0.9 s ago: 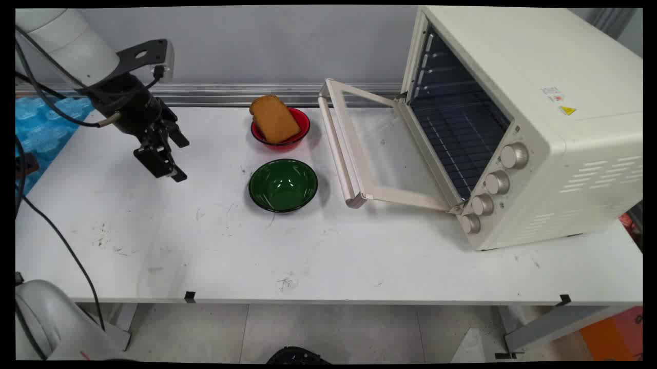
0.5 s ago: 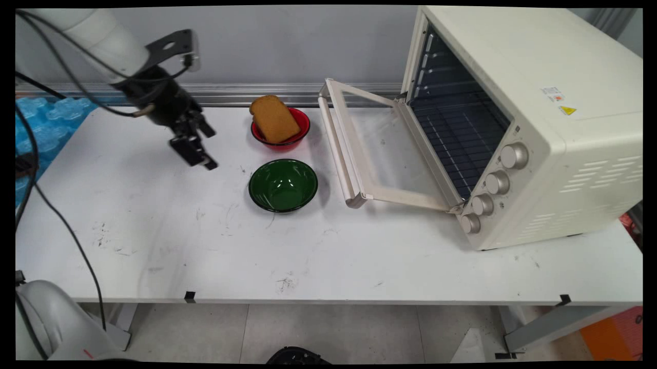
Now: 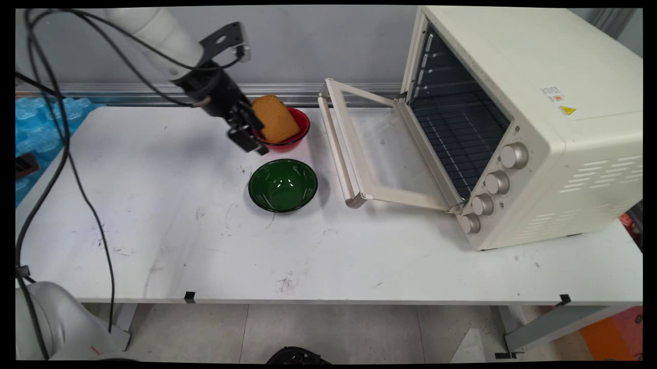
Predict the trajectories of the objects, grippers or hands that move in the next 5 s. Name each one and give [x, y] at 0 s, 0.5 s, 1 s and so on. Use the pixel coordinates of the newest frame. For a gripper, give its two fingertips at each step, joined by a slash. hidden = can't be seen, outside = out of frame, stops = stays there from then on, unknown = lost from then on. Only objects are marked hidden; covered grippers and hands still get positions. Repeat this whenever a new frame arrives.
cream oven door with glass window: [383, 145] [383, 145] [383, 145] [383, 145] [383, 145] [383, 145] [385, 142] [387, 138] [390, 133] [398, 125] [404, 120]
black robot gripper: [264, 152]/[261, 127] [289, 136]/[294, 130] [305, 138]/[308, 134] [312, 143]/[315, 139] [319, 145]/[322, 141] [326, 146]/[328, 142] [331, 142]/[333, 138] [336, 136]/[338, 132] [342, 128]/[344, 124] [352, 114]/[354, 110] [361, 105]/[363, 100]

